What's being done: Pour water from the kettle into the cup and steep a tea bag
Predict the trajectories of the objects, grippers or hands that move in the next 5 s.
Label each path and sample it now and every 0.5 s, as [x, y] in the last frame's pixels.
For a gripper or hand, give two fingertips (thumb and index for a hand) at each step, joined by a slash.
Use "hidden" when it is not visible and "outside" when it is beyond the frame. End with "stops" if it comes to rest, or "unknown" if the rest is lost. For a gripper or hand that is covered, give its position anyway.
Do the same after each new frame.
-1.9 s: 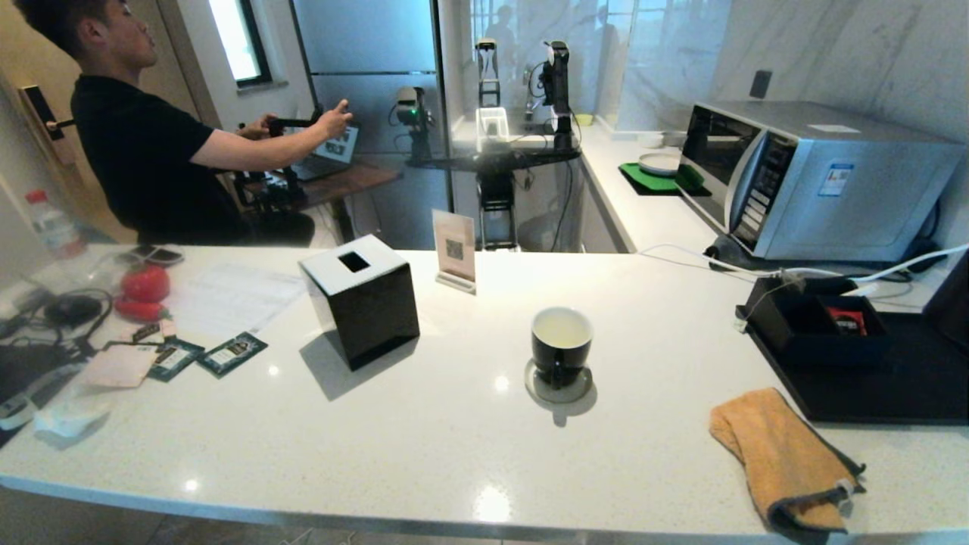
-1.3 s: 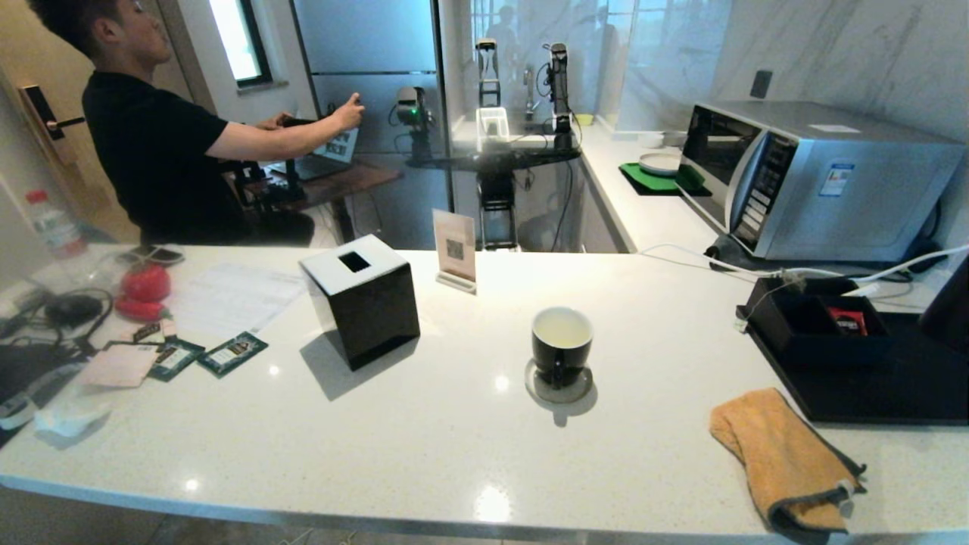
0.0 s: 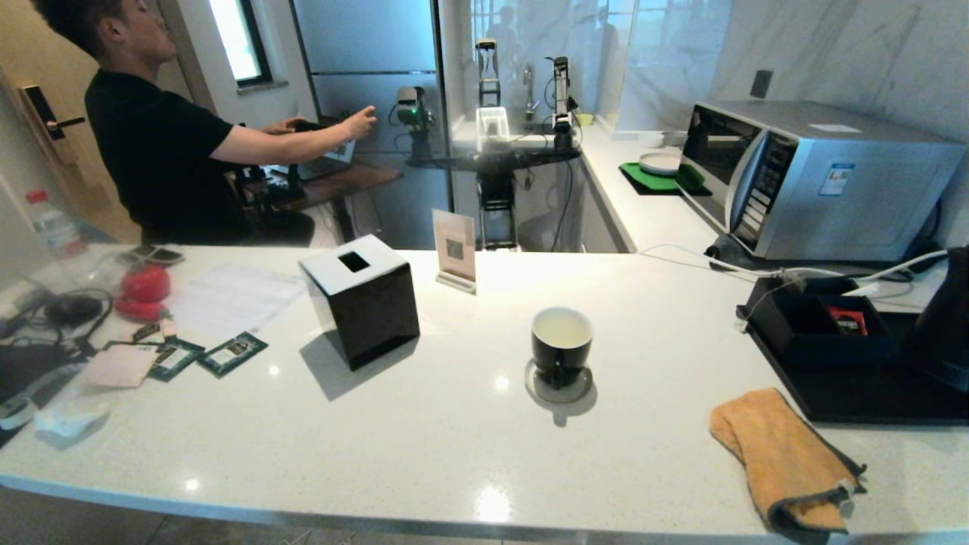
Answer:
light green bowl: [581, 120] [581, 120] [571, 120] [559, 121] [536, 124] [525, 137] hidden hidden hidden hidden hidden
hand on the right: [371, 107]/[375, 118] [368, 106]/[373, 117] [352, 103]/[358, 114] [336, 101]/[344, 113] [338, 115]/[344, 127] [342, 124]/[348, 134] [342, 126]/[348, 136] [342, 127]/[348, 138] [342, 129]/[348, 139] [334, 120]/[340, 133] [331, 115]/[339, 129]
hand on the left: [289, 127]/[300, 118] [288, 127]/[298, 118] [277, 128]/[287, 119] [267, 129]/[276, 120] [271, 132]/[280, 123] [277, 135]/[286, 127] stops
robot's right gripper: outside outside outside outside outside outside outside outside outside outside [958, 367]/[961, 368]

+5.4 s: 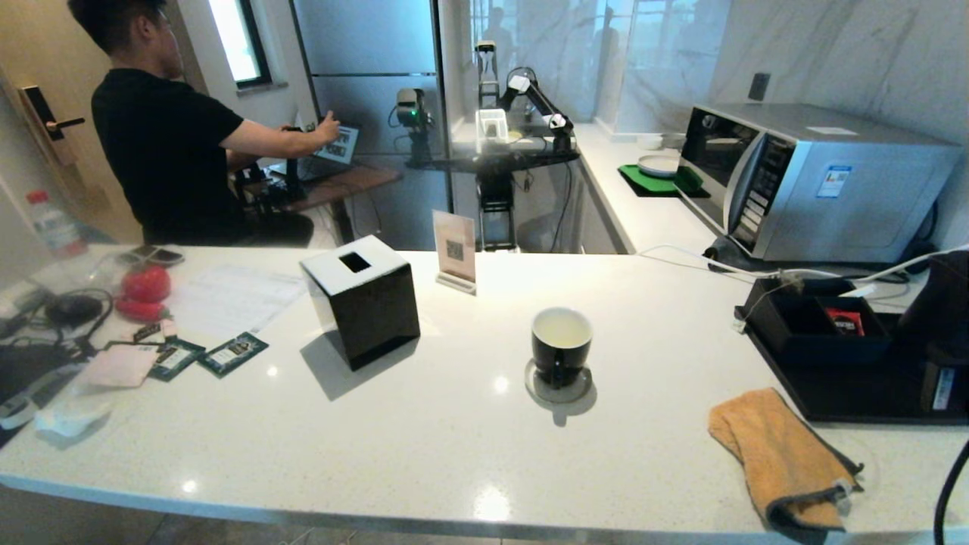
hand on the left: [279, 136]/[288, 129] [279, 138]/[288, 130] [279, 138]/[288, 130] [279, 138]/[288, 130] [279, 137]/[288, 130] [279, 136]/[288, 129] [277, 134]/[287, 126] [276, 132]/[285, 123] [274, 129]/[283, 120] [260, 132]/[271, 121] [247, 136]/[259, 125]
robot's right gripper: [933, 348]/[936, 348] [917, 271]/[919, 271] [888, 252]/[890, 252] [869, 242]/[871, 242] [841, 245]/[843, 245] [826, 255]/[828, 255] [807, 261]/[848, 260] [793, 264]/[853, 264] [782, 271]/[847, 274] [773, 272]/[839, 275] [768, 270]/[834, 274]

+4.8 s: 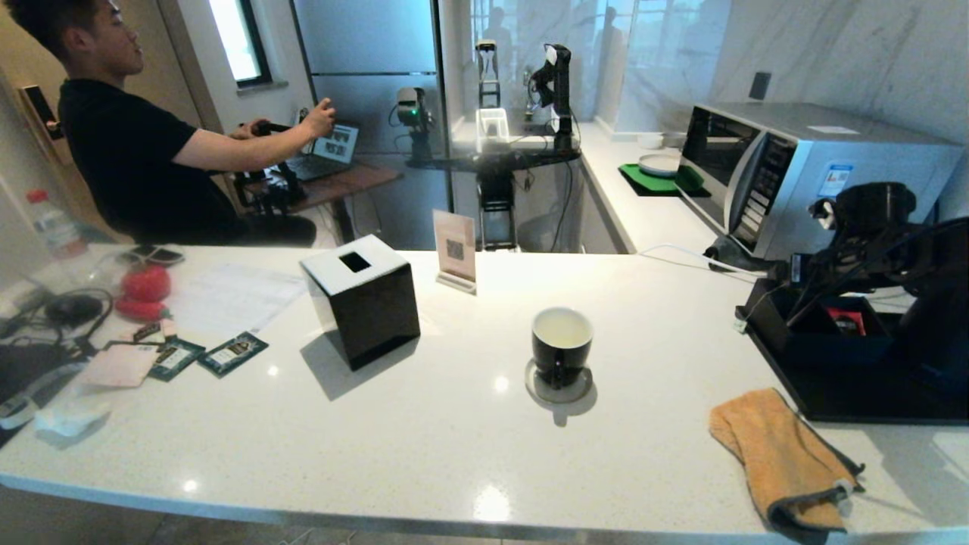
tea bag: [790, 280] [790, 280] [790, 280] [790, 280] [790, 280] [790, 280] [789, 273] [793, 265] [798, 257] [794, 246] [785, 231]
hand on the right: [327, 100]/[335, 111] [319, 103]/[328, 112] [325, 98]/[342, 104] [333, 96]/[352, 104] [336, 95]/[356, 104] [340, 98]/[359, 107] [343, 98]/[360, 107] stops
hand on the left: [251, 133]/[263, 123] [241, 140]/[253, 130] [268, 133]/[279, 120] [282, 130]/[293, 117] [286, 130]/[297, 117] [288, 132]/[298, 118] stops
robot's right gripper: [769, 274]/[836, 277] [766, 271]/[832, 276] [765, 274]/[831, 280] [771, 276]/[822, 280] [794, 281]/[799, 281] [792, 279]/[794, 280] [795, 273]/[797, 273] [801, 263]/[803, 263] [808, 252]/[810, 252] [805, 244]/[807, 244] [792, 228]/[794, 228]

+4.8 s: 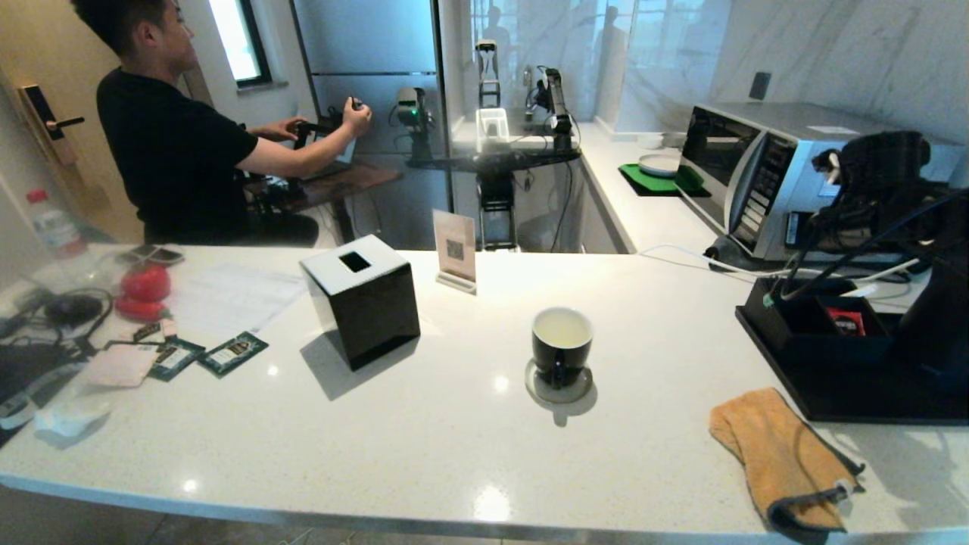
tea bag: [789, 238] [779, 221] [773, 204] [762, 184] [738, 171] [697, 171] [652, 167] [623, 164] [608, 161] [595, 154] [582, 134]
hand on the right: [350, 98]/[368, 107] [347, 96]/[365, 105] [348, 95]/[366, 104] [349, 96]/[367, 105] [350, 98]/[368, 107] [352, 99]/[369, 108] [349, 99]/[366, 107] [339, 98]/[356, 104] [316, 97]/[332, 103] [289, 98]/[304, 103] [262, 110]/[278, 109]
hand on the left: [294, 135]/[304, 120] [292, 133]/[303, 120] [292, 133]/[303, 120] [292, 133]/[303, 120] [292, 133]/[303, 120] [291, 133]/[302, 119] [291, 133]/[301, 118] [285, 132]/[296, 118] [264, 135]/[275, 123] [238, 142]/[248, 130] [217, 161]/[228, 152]
robot's left gripper: outside outside outside outside outside outside outside outside outside [67, 474]/[69, 475] [218, 327]/[220, 327]
robot's right gripper: [797, 235]/[799, 235] [785, 218]/[787, 218] [773, 201]/[775, 201] [767, 177]/[769, 178] [748, 156]/[751, 156] [702, 154]/[704, 154] [656, 155]/[659, 155] [624, 144]/[626, 144] [608, 150]/[610, 149] [601, 134]/[603, 134] [587, 114]/[590, 114]

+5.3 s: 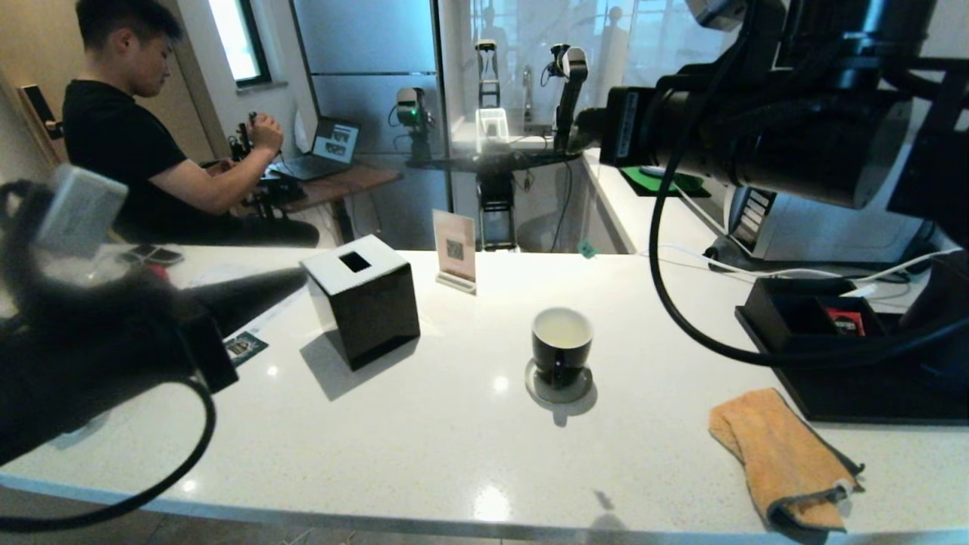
tea bag: [580, 132] [555, 122] [536, 140] [513, 151] [482, 156] [460, 159] [456, 160] [452, 161] [449, 163] [450, 169] [468, 196]
hand on the right: [253, 117]/[268, 115] [249, 127]/[265, 125] [269, 136]/[285, 135] [281, 140]/[298, 142] [275, 148]/[295, 152] [249, 167]/[264, 169] [244, 172]/[259, 175] [240, 177]/[255, 181] [236, 180]/[251, 185] [249, 173]/[263, 179] [296, 145]/[306, 157]
hand on the left: [210, 168]/[223, 160] [221, 166]/[233, 159] [248, 164]/[260, 157] [262, 164]/[274, 156] [259, 167]/[271, 160] [247, 175]/[262, 170] [241, 178]/[256, 174] [236, 182]/[250, 178] stops
robot's left gripper: [304, 276]/[306, 277] [400, 261]/[409, 264] [432, 247]/[472, 262] [457, 236]/[510, 255] [468, 245]/[524, 266] [469, 244]/[527, 267] [469, 244]/[527, 267] [472, 243]/[532, 267] [486, 245]/[515, 257] [496, 250]/[498, 251] [493, 248]/[495, 249]
robot's right gripper: [585, 114]/[587, 114] [557, 102]/[559, 102] [538, 121]/[540, 121] [522, 129]/[525, 129] [491, 137]/[493, 136] [464, 141]/[467, 141] [455, 137]/[458, 137] [454, 134]/[458, 134] [453, 140]/[456, 140] [455, 140]/[458, 140] [472, 172]/[475, 171]

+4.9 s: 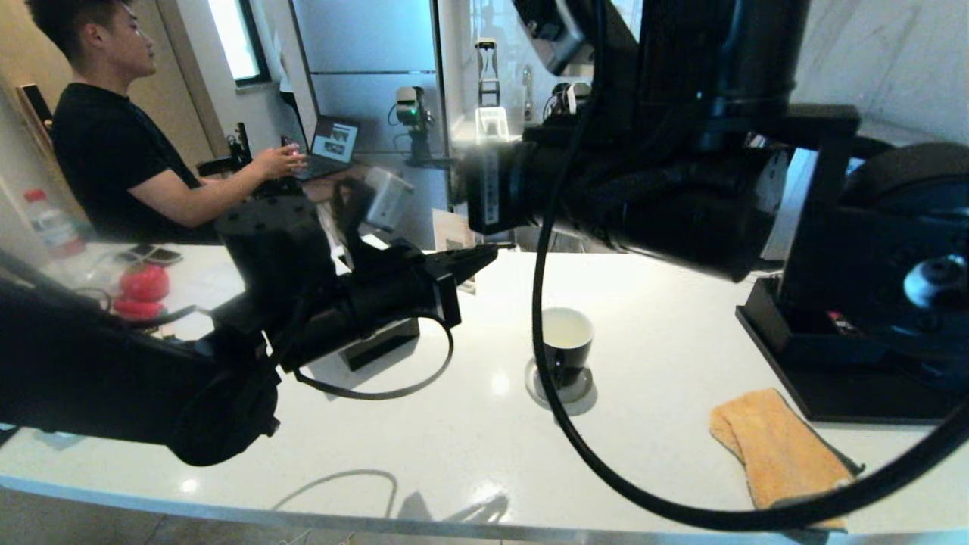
tea bag: [459, 185] [492, 226] [497, 257] [494, 280] [492, 294] [483, 313] [470, 337] [472, 368] [460, 359] [450, 350] [456, 363]
hand on the right: [295, 145]/[306, 157] [297, 143]/[306, 155] [292, 136]/[301, 145] [312, 117]/[328, 126] [327, 118]/[344, 131] [337, 119]/[355, 134] [345, 118]/[364, 132] [352, 118]/[372, 132] [354, 115]/[374, 130] stops
hand on the left: [229, 182]/[242, 177] [229, 182]/[242, 177] [229, 182]/[242, 177] [232, 182]/[246, 177] [237, 183]/[251, 178] [243, 184]/[256, 179] [249, 185]/[262, 181] [254, 186]/[266, 182] stops
robot's right gripper: [466, 160]/[468, 160] [493, 206]/[496, 205] [496, 246]/[499, 245] [494, 268]/[497, 267] [496, 280]/[498, 279] [474, 289]/[520, 271] [487, 273]/[561, 251] [569, 255]/[653, 236] [687, 231]/[741, 224] [813, 233]/[816, 233] outside

